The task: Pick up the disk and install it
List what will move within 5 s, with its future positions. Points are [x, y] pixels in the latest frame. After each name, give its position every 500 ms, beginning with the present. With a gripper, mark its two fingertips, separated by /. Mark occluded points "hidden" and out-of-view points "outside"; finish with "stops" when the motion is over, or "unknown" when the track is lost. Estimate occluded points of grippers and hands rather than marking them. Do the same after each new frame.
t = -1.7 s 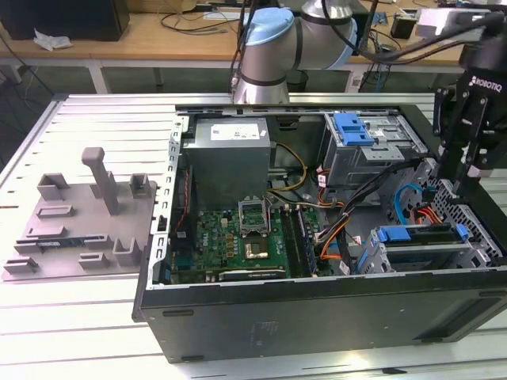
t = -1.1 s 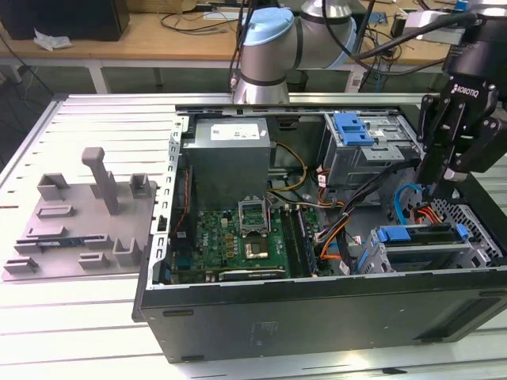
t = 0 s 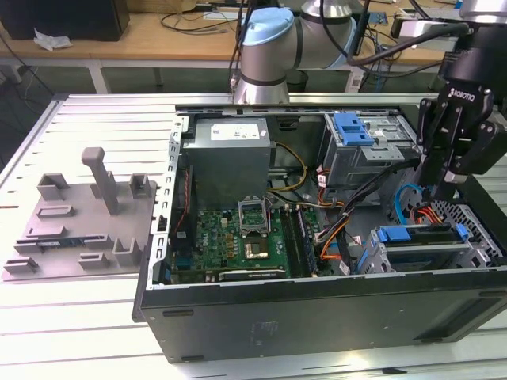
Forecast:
gripper: [426, 184]/[440, 197] [425, 186]/[440, 198] [426, 188]/[438, 198] [429, 192]/[434, 197] [429, 193]/[434, 198] [429, 195]/[432, 198] [429, 195]/[432, 198] [430, 197]/[432, 200] [431, 200]/[434, 203] [433, 203]/[436, 206] [431, 205]/[433, 208]

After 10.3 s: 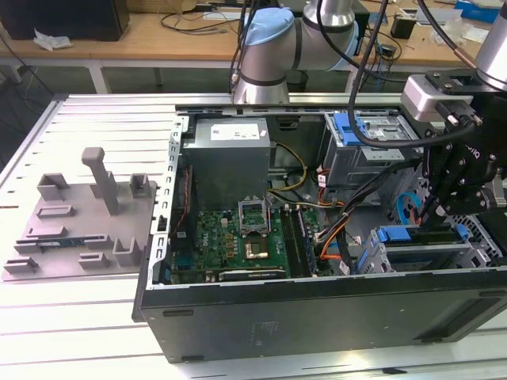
gripper: [428, 215]/[430, 219] [428, 217]/[431, 221] [428, 218]/[430, 222] [428, 219]/[430, 222] [427, 219]/[430, 223] [427, 220]/[429, 224] [426, 221]/[428, 225] [425, 222]/[428, 226] [422, 215]/[432, 231] [429, 207]/[439, 222] [430, 197]/[442, 211]

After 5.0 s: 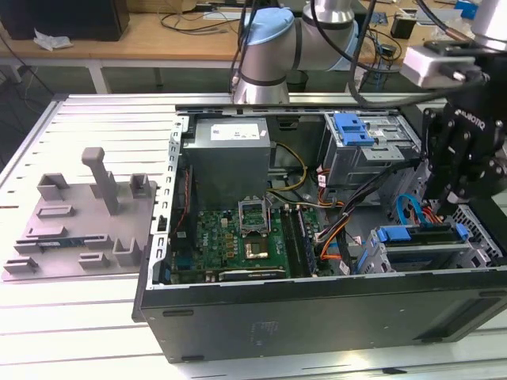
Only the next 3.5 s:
gripper: [430, 197]/[442, 211] [427, 188]/[439, 200] [425, 184]/[437, 195] [424, 183]/[436, 195] stops

